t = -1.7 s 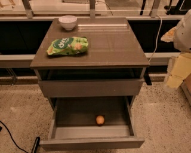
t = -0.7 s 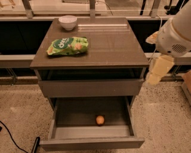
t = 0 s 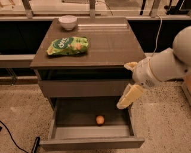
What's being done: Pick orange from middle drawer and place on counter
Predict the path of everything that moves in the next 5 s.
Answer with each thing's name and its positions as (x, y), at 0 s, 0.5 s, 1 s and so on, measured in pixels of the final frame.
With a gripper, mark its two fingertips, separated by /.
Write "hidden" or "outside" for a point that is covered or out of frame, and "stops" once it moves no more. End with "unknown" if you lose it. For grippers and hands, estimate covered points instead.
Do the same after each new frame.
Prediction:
robot gripper: (124, 66)/(119, 107) (118, 70)/(106, 107) (117, 69)/(102, 104) (108, 77)/(98, 111) (103, 88)/(96, 121) (99, 100)/(94, 122) (99, 108)/(94, 126) (101, 111)/(94, 130) (102, 112)/(94, 129) (101, 113)/(95, 126) (101, 114)/(96, 122)

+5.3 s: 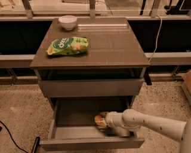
orange: (98, 119) (100, 109) (106, 95) (112, 90) (118, 86) (123, 79) (126, 69) (124, 58) (117, 51) (110, 45) (106, 44)
robot gripper: (100, 114)/(96, 121) (101, 103)/(97, 112) (107, 88)/(104, 98) (113, 84)/(111, 95) (119, 79)/(119, 92) (124, 72)/(125, 86) (126, 60)/(126, 75) (125, 49)/(125, 63) (118, 43)/(117, 55) (111, 37)/(109, 47) (107, 37)/(105, 46)

